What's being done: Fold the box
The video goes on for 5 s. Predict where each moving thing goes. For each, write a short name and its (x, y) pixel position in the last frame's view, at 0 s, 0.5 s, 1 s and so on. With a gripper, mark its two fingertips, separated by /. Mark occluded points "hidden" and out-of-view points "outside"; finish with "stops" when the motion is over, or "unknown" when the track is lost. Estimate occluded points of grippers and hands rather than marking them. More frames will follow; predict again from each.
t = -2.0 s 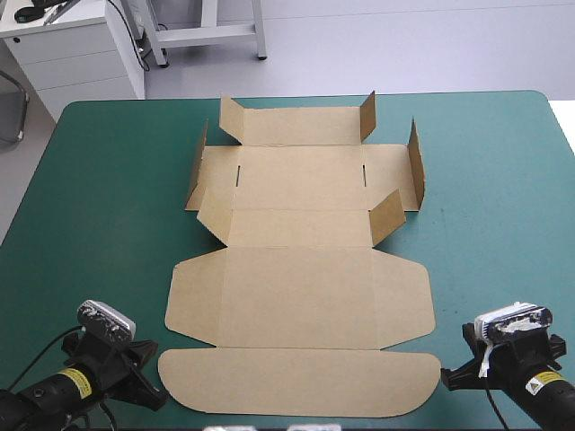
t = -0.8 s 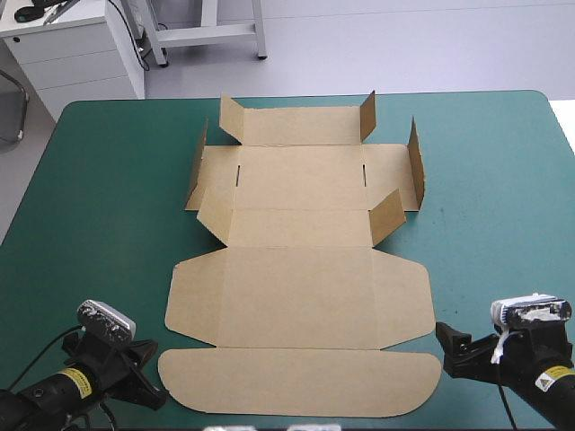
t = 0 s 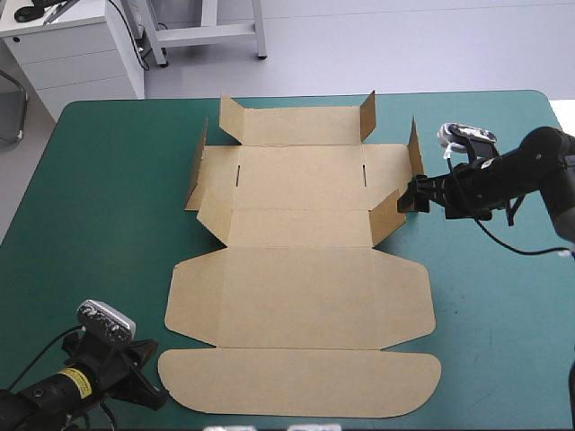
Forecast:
brown cardboard box: (303, 260) (303, 260) (303, 260) (307, 264) (312, 267) (321, 251) (316, 243) (305, 253) (294, 268) (303, 284) (305, 287)
left gripper: (147, 341)/(155, 346) (147, 341)/(155, 346) (147, 341)/(155, 346) (147, 341)/(155, 346) (147, 341)/(155, 345) (145, 331)/(153, 335) (138, 316)/(146, 321) (137, 310)/(144, 315) (138, 305)/(145, 309) (138, 304)/(146, 308) (138, 300)/(146, 304)
right gripper: (399, 207)/(423, 209) (383, 194)/(424, 204) (374, 205)/(411, 218) (375, 212)/(395, 219) (376, 217)/(380, 219) (369, 179)/(373, 180) (345, 160)/(349, 157) (317, 161)/(319, 156) (298, 176)/(299, 171) (297, 185)/(298, 166) (340, 159)/(348, 136)

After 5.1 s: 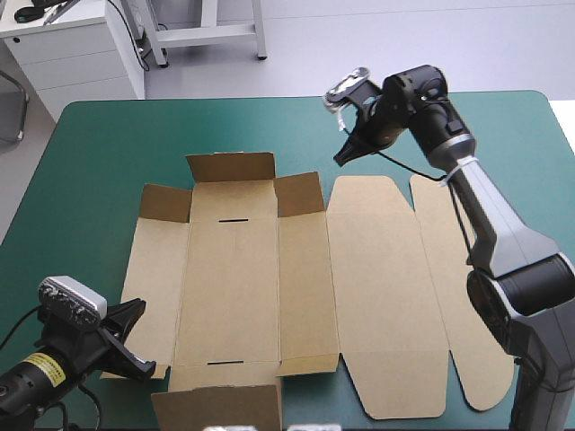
left gripper: (138, 299)/(146, 304) (139, 298)/(146, 302) (140, 296)/(147, 301) (140, 286)/(147, 291) (140, 270)/(147, 274) (146, 248)/(154, 253) (152, 231)/(159, 236) (133, 235)/(138, 239) (102, 241)/(106, 248) (124, 259)/(120, 269) (148, 277)/(135, 290)
right gripper: (352, 151)/(361, 128) (396, 180)/(415, 162) (440, 209)/(469, 196) (468, 243)/(504, 234) (483, 283)/(526, 275) (491, 312)/(537, 305) (488, 317)/(535, 309) (488, 311)/(535, 304) (488, 305)/(536, 299) stops

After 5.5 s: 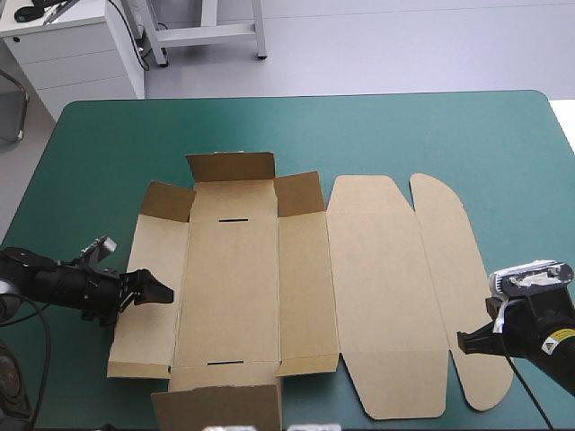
brown cardboard box: (306, 287) (308, 287) (307, 284) (296, 263) (314, 265) (341, 275) (345, 286) (340, 292) (332, 297) (322, 300) (320, 297)
left gripper: (172, 295)/(151, 312) (166, 300)/(158, 307) (164, 292)/(160, 297) (164, 233)/(159, 237) (199, 204)/(195, 205) (246, 189)/(243, 185) (273, 186)/(272, 180) (288, 184)/(289, 178) (298, 180)/(300, 173) (294, 188)/(295, 181) (291, 182)/(293, 175)
right gripper: (487, 303)/(536, 297) (487, 303)/(536, 297) (487, 303)/(536, 297) (488, 301)/(537, 295) (491, 290)/(540, 286) (496, 277)/(544, 275) (502, 275)/(547, 273) (502, 275)/(547, 273) (501, 276)/(538, 273) (492, 260)/(506, 255) (469, 196)/(473, 190)

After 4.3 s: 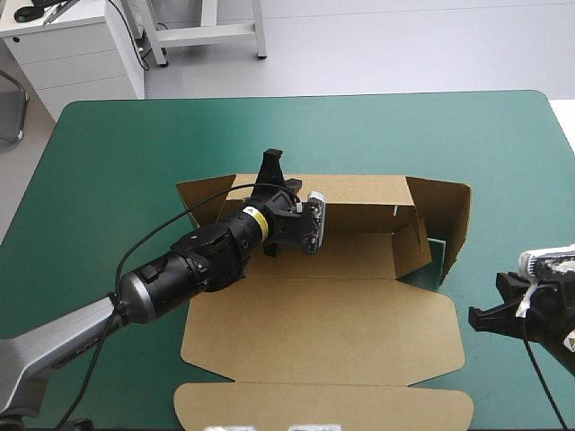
left gripper: (296, 191)/(297, 184) (289, 181)/(291, 174) (293, 184)/(295, 177) (293, 183)/(294, 176) (289, 182)/(291, 175) (287, 181)/(289, 174) (285, 181)/(286, 174) (285, 181)/(287, 174) (292, 182)/(293, 174) (298, 182)/(299, 175) (299, 181)/(301, 174)
right gripper: (498, 278)/(517, 275) (479, 220)/(483, 214) (449, 160)/(455, 156) (429, 150)/(439, 150) (419, 171)/(427, 172) (408, 199)/(415, 197) (397, 227)/(402, 223) (394, 241)/(398, 235) (409, 223)/(413, 216) (428, 200)/(431, 193) (472, 145)/(476, 139)

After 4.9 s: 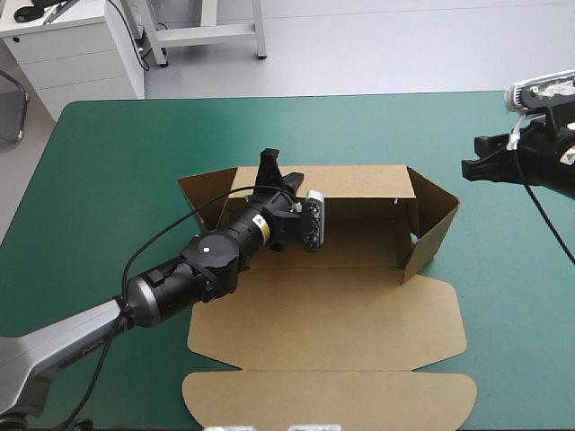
brown cardboard box: (324, 293) (324, 293) (323, 292) (321, 292) (311, 292) (304, 295) (298, 296) (298, 296) (307, 294) (317, 292) (338, 280)
left gripper: (299, 181)/(301, 174) (299, 181)/(301, 174) (296, 180)/(298, 172) (295, 179)/(296, 172) (292, 179)/(293, 171) (287, 183)/(289, 176) (286, 183)/(288, 176) (287, 184)/(289, 176) (287, 186)/(289, 179) (295, 197)/(298, 183) (318, 214)/(323, 182)
right gripper: (475, 146)/(479, 139) (453, 136)/(461, 136) (418, 169)/(426, 168) (411, 194)/(415, 190) (397, 222)/(401, 216) (387, 240)/(390, 234) (369, 258)/(371, 251) (357, 246)/(359, 240) (369, 232)/(376, 226) (382, 219)/(391, 214) (407, 204)/(414, 202)

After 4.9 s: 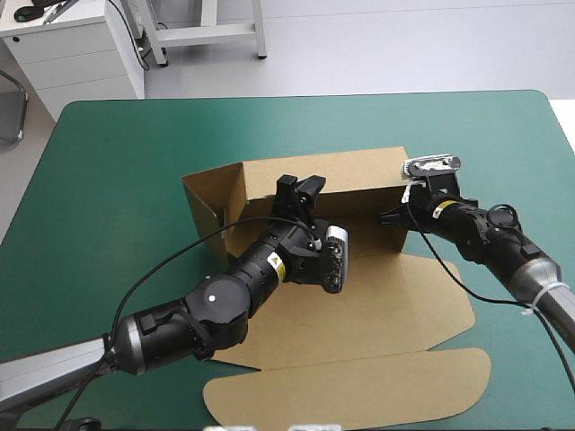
brown cardboard box: (334, 282) (350, 273) (350, 273) (350, 273) (348, 283) (346, 292) (342, 286) (336, 275) stops
left gripper: (317, 212)/(322, 180) (323, 222)/(329, 191) (223, 221)/(207, 193) (118, 220)/(81, 196) (110, 224)/(82, 207) (102, 227)/(86, 218) stops
right gripper: (402, 206)/(410, 204) (424, 198)/(432, 197) (425, 198)/(432, 197) (425, 198)/(432, 197) (421, 198)/(429, 197) (418, 199)/(425, 197) (400, 188)/(407, 186) (380, 174)/(387, 172) (371, 149)/(383, 146) (365, 148)/(377, 146) (365, 164)/(375, 162)

